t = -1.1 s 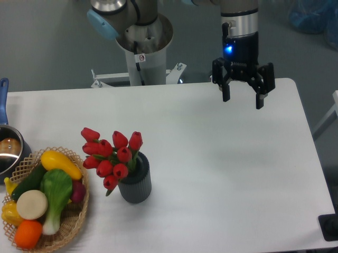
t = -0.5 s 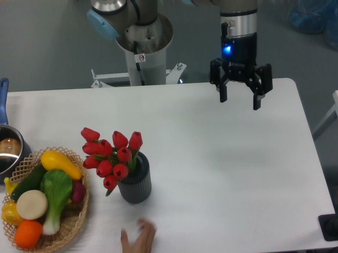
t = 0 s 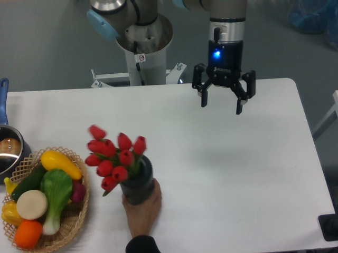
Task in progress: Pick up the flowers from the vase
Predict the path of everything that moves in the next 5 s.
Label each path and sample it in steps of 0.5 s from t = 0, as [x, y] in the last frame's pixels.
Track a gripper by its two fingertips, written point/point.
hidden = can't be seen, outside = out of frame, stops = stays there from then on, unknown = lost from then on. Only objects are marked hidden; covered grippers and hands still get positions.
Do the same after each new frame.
red tulip bouquet: [118, 161] [132, 170] [135, 172] [135, 172] [135, 172] [135, 172] [133, 173] [131, 174] [130, 173] [130, 168] [128, 158]
dark ribbed vase: [137, 180] [148, 188] [150, 190] [150, 190] [150, 190] [150, 190] [149, 190] [148, 189] stops
gripper: [238, 112]/[206, 106] [226, 115]/[194, 107] [204, 134]/[173, 121] [189, 153]/[160, 136] [177, 166]/[150, 146] [166, 175]/[141, 153] [155, 180]/[132, 156] [148, 180]/[132, 163] [145, 177]/[137, 168] [143, 174]/[138, 168] [139, 164]/[133, 158]

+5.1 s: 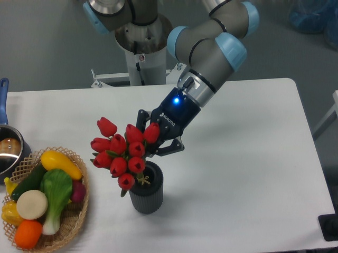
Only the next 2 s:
red tulip bouquet: [128, 155] [126, 142] [130, 125] [149, 109] [174, 98]
gripper: [138, 162]/[132, 156] [137, 152]/[130, 146] [139, 135]/[132, 129] [159, 117]/[150, 112] [189, 108]/[179, 104]

